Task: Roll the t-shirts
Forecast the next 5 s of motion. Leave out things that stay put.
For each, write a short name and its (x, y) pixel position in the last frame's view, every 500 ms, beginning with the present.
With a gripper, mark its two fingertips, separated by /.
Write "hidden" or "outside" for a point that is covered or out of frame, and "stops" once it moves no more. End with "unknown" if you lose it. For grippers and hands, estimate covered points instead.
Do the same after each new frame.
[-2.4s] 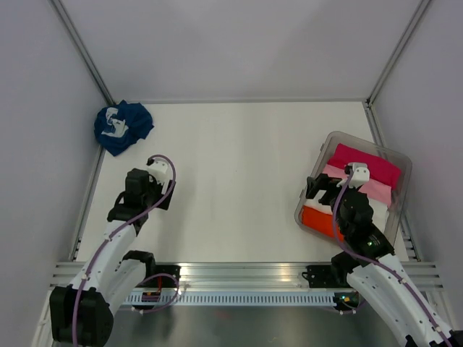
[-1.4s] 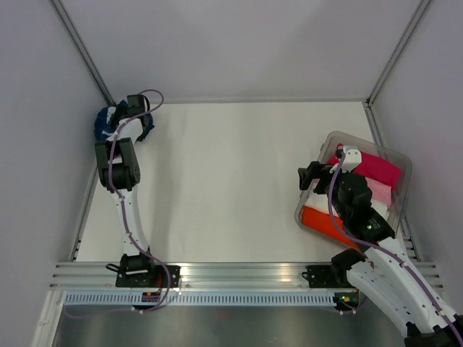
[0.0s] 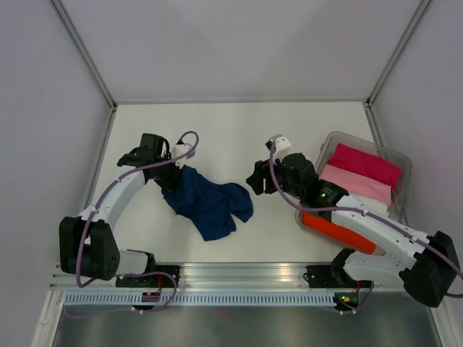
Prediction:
navy blue printed t-shirt: (207, 202) (203, 201) (203, 201) (203, 201) (203, 200) (203, 200) (204, 200) (204, 201) (215, 185) (234, 157) (243, 165)
robot's left gripper: (176, 184)/(178, 186) (146, 184)/(166, 194) (154, 195)/(172, 206) (169, 194)/(169, 194) (175, 180)/(175, 180) (178, 175)/(178, 175) (180, 174)/(180, 174) (177, 170)/(181, 173) (156, 144)/(178, 159) (157, 146)/(178, 161) (176, 193)/(189, 208)
robot's right gripper: (247, 180)/(260, 174) (225, 209)/(238, 200) (211, 201)/(221, 195) (192, 199)/(201, 197) (175, 188)/(189, 185) (174, 193)/(184, 189) (178, 180)/(194, 175) (185, 180)/(185, 180) (207, 117)/(207, 117) (208, 38)/(208, 38) (261, 137)/(261, 137)

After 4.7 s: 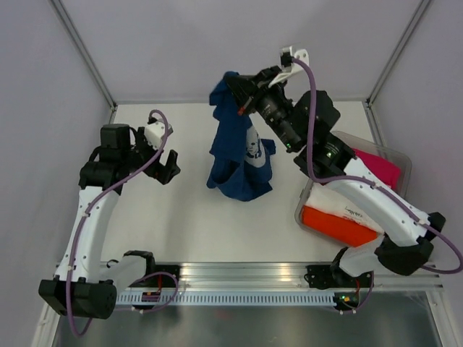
navy blue printed t-shirt: (239, 148) (244, 172) (246, 173) (246, 174) (244, 176) (244, 176) (244, 168) (235, 143) (223, 136) (217, 150) (217, 150)
robot's left gripper: (160, 154)/(179, 169) (179, 187)/(191, 202) (203, 174)/(213, 190) (198, 167)/(198, 167) (186, 150)/(189, 154) (208, 165)/(219, 181) (208, 159)/(208, 159) (140, 70)/(140, 70) (156, 180)/(167, 195) (144, 180)/(155, 195) (149, 179)/(156, 188)
robot's right gripper: (227, 74)/(227, 74) (269, 140)/(269, 140) (277, 143)/(277, 143) (277, 143)/(277, 143) (265, 146)/(265, 146) (268, 145)/(268, 145) (267, 137)/(267, 137) (284, 41)/(284, 41) (270, 172)/(270, 172) stops

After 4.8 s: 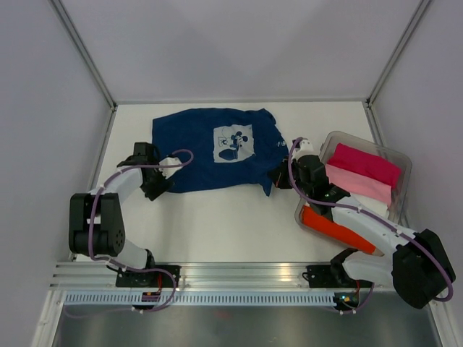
navy blue printed t-shirt: (217, 150) (216, 149) (218, 161) (221, 184) (225, 56) (221, 115) (218, 168) (218, 172) (216, 170) stops
robot's left gripper: (145, 181)/(156, 196) (147, 182)/(147, 182) (115, 140)/(115, 140) (137, 136)/(137, 136) (109, 47)/(109, 47) (135, 125)/(135, 125) (134, 195)/(134, 195) (131, 201)/(131, 201) (132, 191)/(132, 191) (133, 189)/(133, 189) (134, 188)/(134, 188)
robot's right gripper: (268, 173)/(268, 173) (273, 174)/(273, 174) (314, 134)/(314, 134) (272, 109)/(272, 109) outside (280, 117)/(280, 117) (273, 198)/(273, 198) (271, 198)/(271, 198) (268, 180)/(268, 180) (267, 171)/(267, 171) (266, 169)/(266, 169)

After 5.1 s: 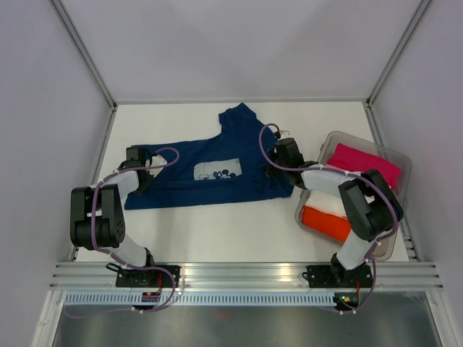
navy blue printed t-shirt: (215, 167) (215, 167) (211, 166) (208, 164) (200, 165) (198, 165) (198, 166) (200, 169) stops
robot's left gripper: (133, 188)/(134, 188) (113, 182)/(127, 190) (125, 199)/(140, 205) (128, 194)/(128, 194) (116, 192)/(116, 192) (114, 191)/(114, 191) (114, 191)/(114, 191) (114, 191)/(114, 191) (105, 191)/(119, 197) (102, 182)/(111, 186) (114, 186)/(117, 187)
robot's right gripper: (266, 169)/(266, 169) (276, 158)/(278, 158) (273, 179)/(273, 179) (280, 181)/(280, 181) (267, 182)/(270, 181) (257, 205)/(264, 202) (261, 204)/(261, 204) (270, 210)/(270, 210) (266, 204)/(272, 202) (256, 195)/(259, 194) (261, 202)/(261, 202)

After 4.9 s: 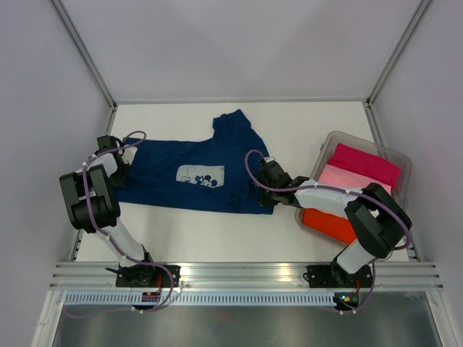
robot's left gripper: (115, 186)/(118, 187) (104, 197)/(108, 198) (99, 182)/(110, 184) (106, 173)/(117, 175) (138, 166)/(149, 171) (180, 175)/(187, 184) (184, 177)/(191, 186) (183, 177)/(190, 186) stops
robot's right gripper: (259, 201)/(259, 201) (262, 200)/(262, 200) (271, 201)/(271, 201) (259, 167)/(259, 167) (253, 198)/(259, 197) (251, 199)/(251, 199) (244, 179)/(244, 179) (239, 167)/(239, 167) (237, 159)/(237, 159) (240, 159)/(240, 159) (239, 154)/(247, 156)

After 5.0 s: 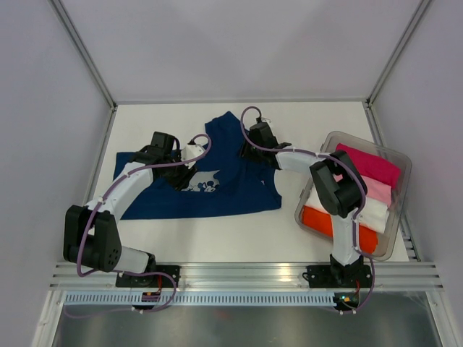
robot's left gripper: (181, 177)/(188, 186) (159, 175)/(169, 182) (144, 176)/(155, 181) stops
robot's right gripper: (238, 154)/(246, 156) (202, 167)/(211, 163) (213, 178)/(220, 173) (215, 177)/(219, 173) (217, 174)/(217, 174) (217, 172)/(217, 172) (215, 170)/(215, 170) (212, 165)/(212, 165) (208, 167)/(208, 167) (204, 165)/(204, 165) (197, 168)/(207, 168)

